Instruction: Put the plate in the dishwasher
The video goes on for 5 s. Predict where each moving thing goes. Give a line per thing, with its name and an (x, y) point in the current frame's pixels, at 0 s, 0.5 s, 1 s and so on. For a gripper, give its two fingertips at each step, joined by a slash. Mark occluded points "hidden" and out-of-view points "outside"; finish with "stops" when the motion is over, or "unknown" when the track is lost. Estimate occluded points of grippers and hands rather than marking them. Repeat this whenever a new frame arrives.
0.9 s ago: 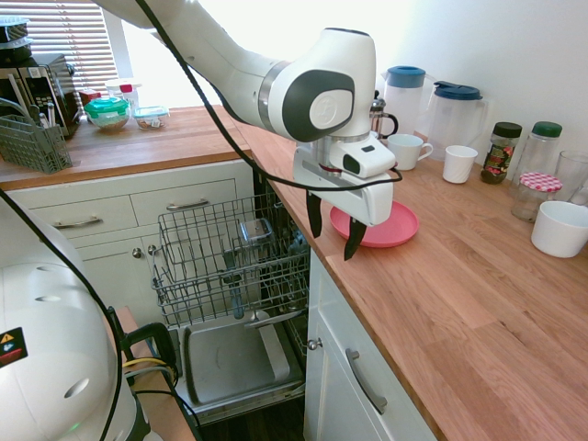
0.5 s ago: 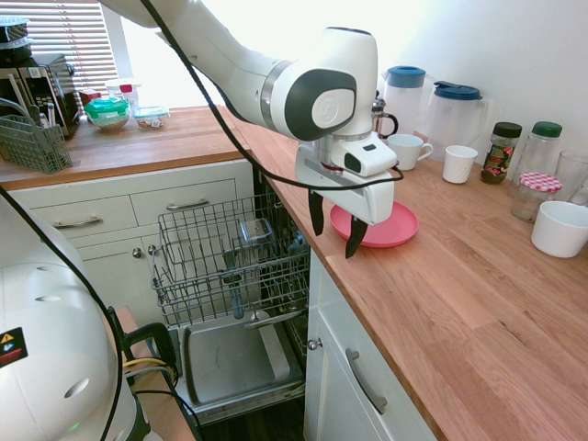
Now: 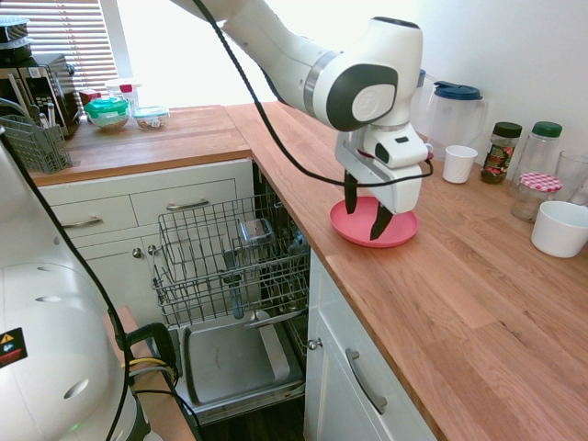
pink plate: (374, 221) (374, 221) (374, 221) (374, 221) (374, 221) (371, 219) (369, 214) (375, 200) (332, 146) (280, 143) (262, 136)
gripper: (372, 236)/(349, 213) (394, 247)/(378, 221) (407, 248)/(391, 219) (406, 251)/(390, 222) (405, 252)/(389, 223) (400, 243)/(389, 223) (393, 238)/(390, 233) (402, 217)/(401, 217) (370, 132)/(370, 132) (301, 112)/(301, 112) (293, 101)/(293, 101)

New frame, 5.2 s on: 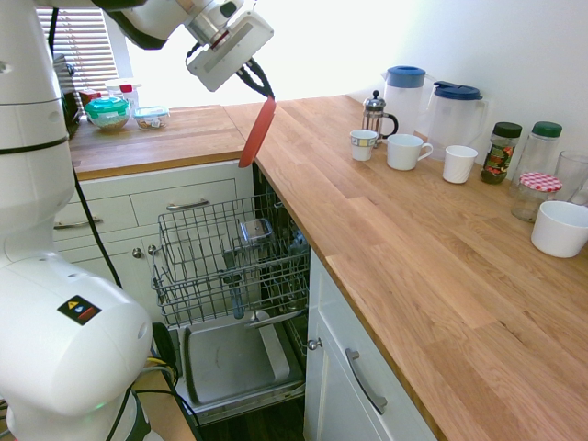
pink plate: (257, 132) (224, 158) (222, 178) (223, 183) (213, 199) (210, 215) (213, 223) (216, 236) stops
gripper: (272, 96)/(272, 96) (230, 124)/(230, 124) (220, 144)/(220, 144) (220, 147)/(220, 147) (203, 169)/(203, 169) (201, 182)/(201, 182) (208, 192)/(208, 192) (211, 206)/(211, 206) (212, 207)/(212, 207) (213, 209)/(213, 209) (210, 201)/(206, 212)

